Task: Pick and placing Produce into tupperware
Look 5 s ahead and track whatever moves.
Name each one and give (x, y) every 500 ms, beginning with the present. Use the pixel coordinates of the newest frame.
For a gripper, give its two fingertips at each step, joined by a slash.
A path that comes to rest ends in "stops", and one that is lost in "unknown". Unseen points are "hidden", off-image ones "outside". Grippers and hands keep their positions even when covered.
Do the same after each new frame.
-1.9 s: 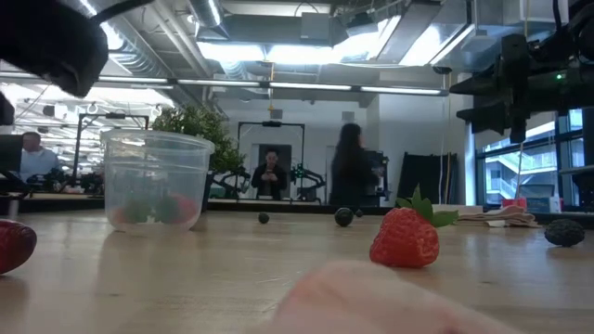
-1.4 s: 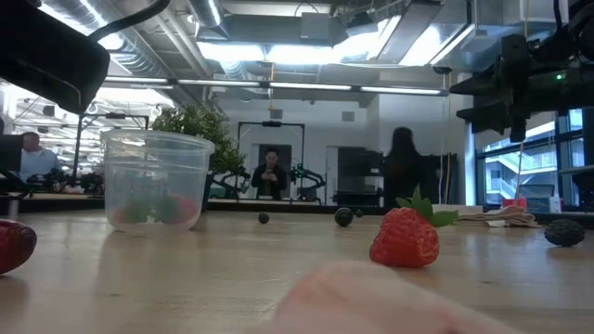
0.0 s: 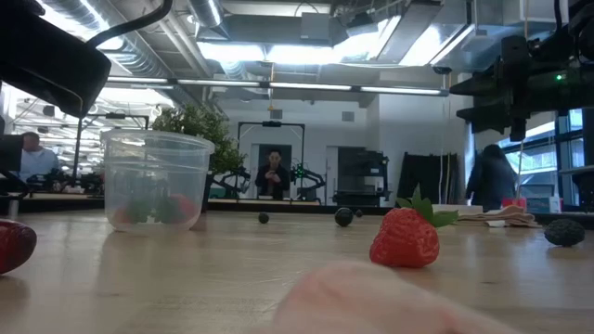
robot's left gripper: outside (0, 141)/outside (189, 45)/(195, 33) (175, 111)/(182, 106) (171, 154)/(180, 152) (171, 148)/(179, 145) (224, 42)/(227, 27) outside outside (44, 111)/outside (49, 153)/(59, 123)

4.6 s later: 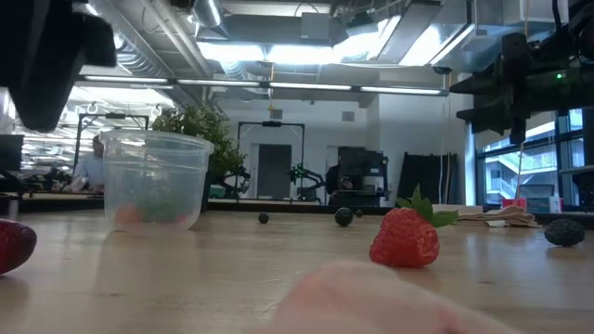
dark red pepper: (11, 247) (11, 247) (11, 247) (11, 247) (11, 247) (22, 238) (96, 154) (171, 50) (165, 94) (169, 154) (172, 198)
robot's left gripper: (37, 127)/outside (39, 162)/(49, 136) outside/(2, 224) outside outside outside (114, 168)/(120, 159) (155, 63)/(162, 56) (172, 101)/(179, 100) (165, 146)/(173, 146) (169, 147)/(179, 146)

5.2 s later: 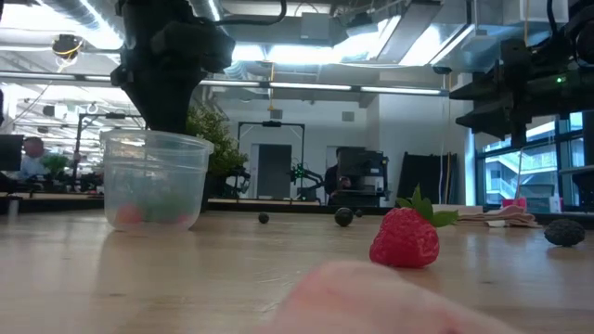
robot's left gripper: (171, 147)/(180, 146) (210, 119)/(225, 110) (246, 122)/(263, 114) (263, 186)/(277, 186) (263, 219)/(277, 222) (268, 220)/(278, 223) (263, 224)/(271, 226) (266, 226)/(269, 227) (276, 198)/(278, 198) (221, 98)/(222, 97) (154, 104)/(154, 103)

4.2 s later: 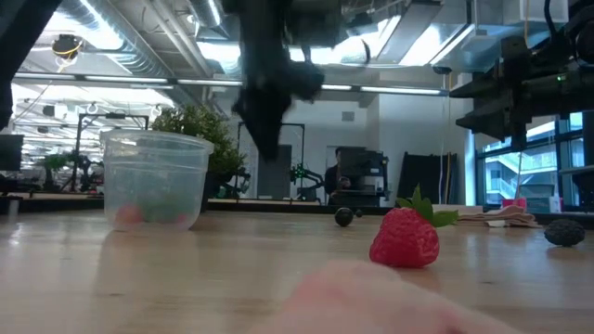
robot's left gripper: (271, 160)/(273, 160) (192, 82)/(193, 81) (151, 143)/(151, 142) (152, 177)/(154, 178) (164, 178)/(165, 179) (197, 90)/(201, 84) outside outside (176, 34)/(176, 33) (154, 33)/(152, 28) (142, 42)/(139, 34)
robot's right gripper: (447, 96)/(453, 123) (447, 96)/(453, 122) (447, 95)/(453, 122) (447, 95)/(453, 122) (447, 95)/(453, 122) (447, 95)/(453, 122) (452, 43)/(451, 73) (386, 55)/(395, 74) (316, 98)/(331, 110) (295, 125)/(312, 136) (302, 132)/(315, 140)

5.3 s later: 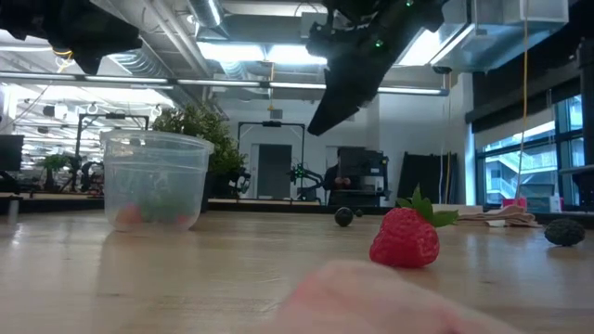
large dark berry: (343, 217) (343, 217) (343, 217) (343, 217) (343, 217) (343, 217) (343, 217) (336, 211) (286, 152) (203, 96) (156, 113)
robot's left gripper: (142, 43)/(138, 33) (142, 47)/(137, 36) (142, 47)/(138, 36) (142, 46)/(138, 38) (141, 45)/(139, 39) (141, 44)/(139, 40) (140, 43)/(140, 41) (140, 42)/(140, 42) (140, 47)/(138, 43) (141, 50)/(138, 43) (140, 55)/(137, 48)
robot's right gripper: (308, 134)/(312, 136) (312, 137)/(327, 147) (319, 195)/(347, 202) (321, 214)/(354, 219) (321, 224)/(354, 228) (329, 226)/(351, 228) (334, 227)/(346, 228) (334, 227)/(346, 229) (273, 163)/(284, 170) (192, 56)/(201, 69) (139, 119)/(150, 132)

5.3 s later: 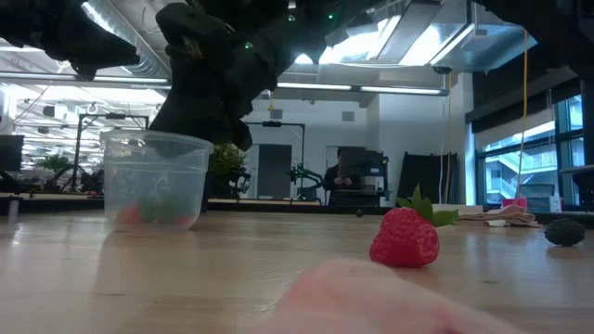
leafy strawberry: (163, 203) (163, 203) (173, 208) stops
large dark berry: (152, 146) (156, 176) (159, 214) stops
robot's left gripper: (140, 59)/(136, 52) (140, 60)/(135, 51) (140, 59)/(136, 52) (139, 58)/(136, 53) (137, 65)/(135, 62) stops
robot's right gripper: (146, 139)/(158, 154) (145, 139)/(158, 154) (155, 91)/(171, 118) (326, 120)/(311, 133) (397, 195)/(366, 202) (425, 246)/(397, 243) (422, 247)/(402, 244) (417, 246)/(404, 243) (267, 121)/(266, 125) (165, 55)/(170, 64) (153, 123)/(159, 130)

